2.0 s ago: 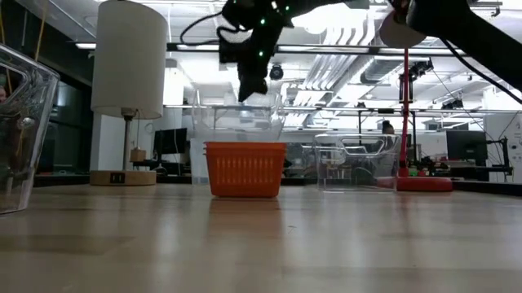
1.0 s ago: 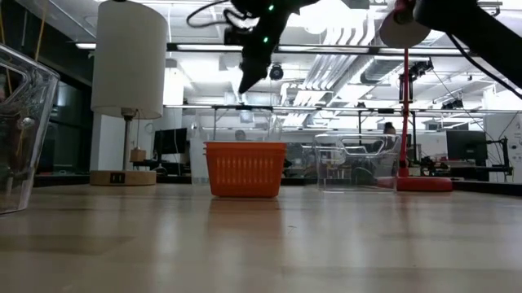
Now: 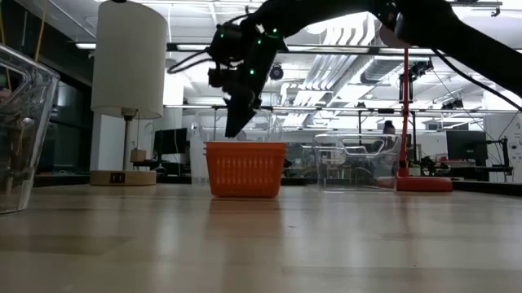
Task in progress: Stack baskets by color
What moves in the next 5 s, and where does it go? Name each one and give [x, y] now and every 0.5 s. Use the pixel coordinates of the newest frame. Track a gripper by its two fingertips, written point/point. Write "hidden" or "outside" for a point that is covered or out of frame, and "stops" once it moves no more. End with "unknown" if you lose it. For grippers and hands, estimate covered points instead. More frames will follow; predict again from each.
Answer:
clear plastic bin: [237, 138] [237, 138] [237, 138] [239, 139] [241, 141] [241, 143] [240, 155] stops
robot's right gripper: [227, 135]/[231, 136] [230, 144]/[232, 143] [235, 151]/[237, 151] [235, 143]/[235, 143] [235, 129]/[235, 129] [234, 128]/[234, 128] [246, 124]/[250, 125] [279, 75]/[283, 83] [324, 14]/[329, 32] outside/[328, 8] outside

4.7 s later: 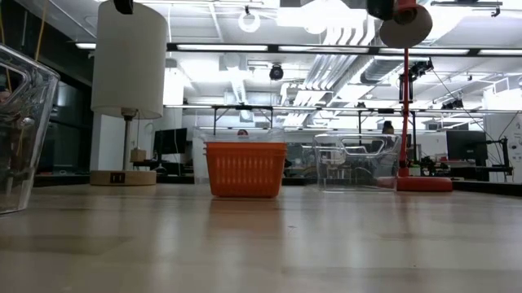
clear plastic bin with handles: hidden hidden hidden hidden hidden [455, 55] [380, 52] [354, 83] [357, 112] [359, 123] [358, 133]
robot's right gripper: outside outside outside outside outside outside [316, 17]/[316, 17] [304, 77]/[304, 77] [308, 99]/[308, 99] [308, 107]/[308, 107] [307, 112]/[312, 111]

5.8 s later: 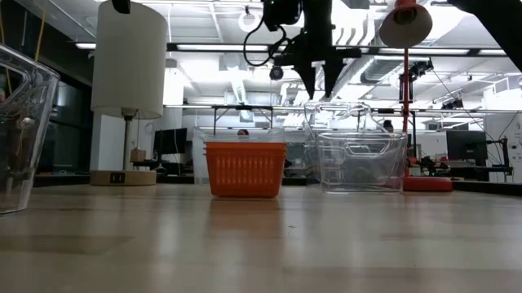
clear plastic bin with handles: [356, 150] [356, 150] [356, 150] [356, 150] [356, 150] [356, 150] [353, 144] [350, 137] [349, 132] [348, 126] [352, 134]
robot's right gripper: [312, 100]/[326, 99] [363, 110]/[378, 105] [381, 131]/[400, 132] [379, 137]/[395, 138] [382, 137]/[391, 137] [382, 147]/[391, 146] [384, 141]/[385, 141] [374, 117]/[374, 117] [374, 106]/[374, 106] [379, 113]/[379, 113] [384, 126]/[384, 126]

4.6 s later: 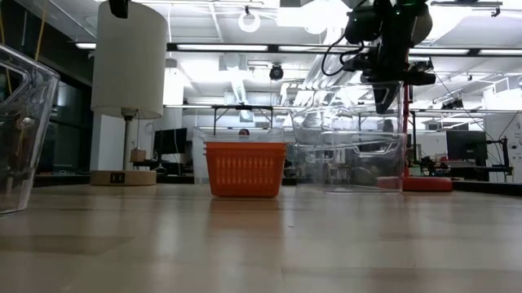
clear plastic bin with handles: [348, 125] [352, 137] [355, 151] stops
robot's left gripper: outside outside outside outside outside outside outside outside [48, 6]/outside outside outside
robot's right gripper: [379, 114]/[379, 114] [384, 126]/[384, 126] [375, 123]/[388, 125] [412, 114]/[430, 116] [416, 144]/[419, 145] [405, 145]/[405, 145] [373, 42]/[373, 42] [359, 2]/[359, 2] [359, 5]/[359, 5] [361, 13]/[361, 13] [361, 15]/[361, 15]

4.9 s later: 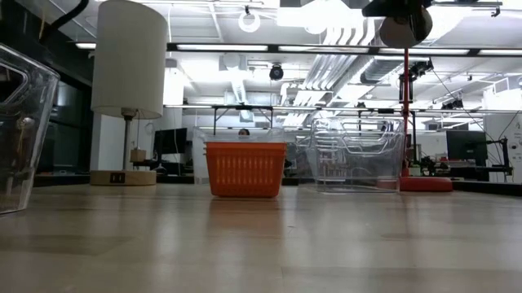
clear plastic bin with handles: [8, 129] [34, 116] [122, 46] [258, 7] [325, 27] [338, 57] [341, 62] [341, 80] [343, 109] [347, 137] [347, 137]
robot's left gripper: outside outside [95, 40]/[95, 40] outside [298, 46]/[298, 46] [306, 77]/[306, 77] [306, 77]/[306, 77] [302, 90]/[302, 90] [302, 90]/[304, 89] [301, 91]/[310, 85] [293, 24]/[301, 15]
robot's right gripper: [361, 14]/[361, 14] [361, 16]/[361, 16] [361, 14]/[361, 14] outside outside outside outside outside outside outside outside

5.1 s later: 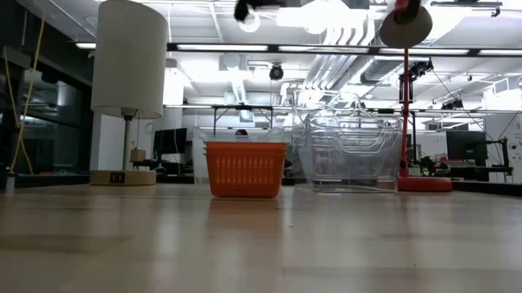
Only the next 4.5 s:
clear plastic bin with handles: [352, 163] [352, 163] [352, 163] [352, 163] [353, 163] [355, 162] [359, 162] [371, 160] [380, 159] [381, 159]
clear plastic bin with handles: [351, 151] [351, 151] [351, 151] [351, 151] [352, 151] [354, 149] [358, 148] [371, 145] [380, 143] [381, 146]
clear plastic bin with handles: [347, 137] [347, 137] [347, 137] [347, 137] [350, 136] [348, 116] [355, 104] [372, 108] [381, 116] [381, 127]
robot's left gripper: [288, 0]/outside outside outside outside outside outside outside outside outside outside
robot's right gripper: outside [336, 23]/[347, 37] [356, 97]/[375, 97] [352, 119]/[369, 119] [362, 119]/[363, 119] [360, 95]/[360, 95] [363, 83]/[363, 83] [372, 97]/[372, 97] [384, 112]/[384, 112] [378, 119]/[379, 119]

